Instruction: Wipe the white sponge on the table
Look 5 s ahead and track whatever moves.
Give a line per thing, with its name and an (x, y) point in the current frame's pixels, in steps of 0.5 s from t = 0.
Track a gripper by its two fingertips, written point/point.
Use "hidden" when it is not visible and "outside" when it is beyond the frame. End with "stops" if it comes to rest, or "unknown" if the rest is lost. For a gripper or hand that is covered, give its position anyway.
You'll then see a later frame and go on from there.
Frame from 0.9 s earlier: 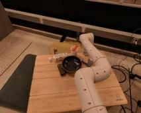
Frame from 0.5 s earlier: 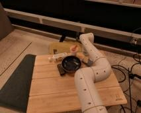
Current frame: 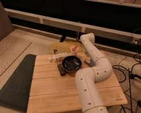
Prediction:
grayish sponge: (90, 63) (94, 60) (87, 58) (84, 57) (82, 57) (83, 59) (85, 60) hidden hidden hidden hidden
robot's right gripper: (90, 62)/(90, 62) (94, 58)/(95, 58) (88, 56)/(88, 56) (83, 57)/(84, 56) (80, 58)/(81, 58) (79, 61)/(79, 61) (83, 65)/(83, 64) (92, 70)/(93, 70) (99, 66)/(99, 65) (89, 53)/(89, 52) (81, 58)/(81, 56)

